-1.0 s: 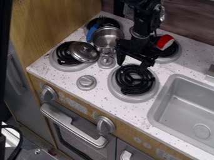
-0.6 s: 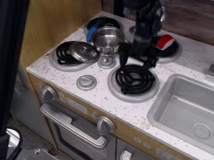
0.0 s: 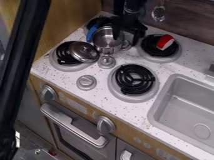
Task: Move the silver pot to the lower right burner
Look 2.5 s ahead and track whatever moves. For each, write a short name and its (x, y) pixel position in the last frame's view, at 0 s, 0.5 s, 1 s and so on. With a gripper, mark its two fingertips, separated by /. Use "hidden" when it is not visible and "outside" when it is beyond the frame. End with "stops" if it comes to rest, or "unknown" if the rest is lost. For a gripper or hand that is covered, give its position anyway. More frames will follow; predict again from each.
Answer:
silver pot: (108, 40) (107, 40) (106, 41) (111, 48) (130, 70) (134, 77)
black robot gripper: (115, 39)/(134, 45) (112, 44)/(124, 49) (117, 48)/(121, 53) (125, 55)/(128, 59) (146, 81)/(149, 85) (148, 88)/(151, 92)

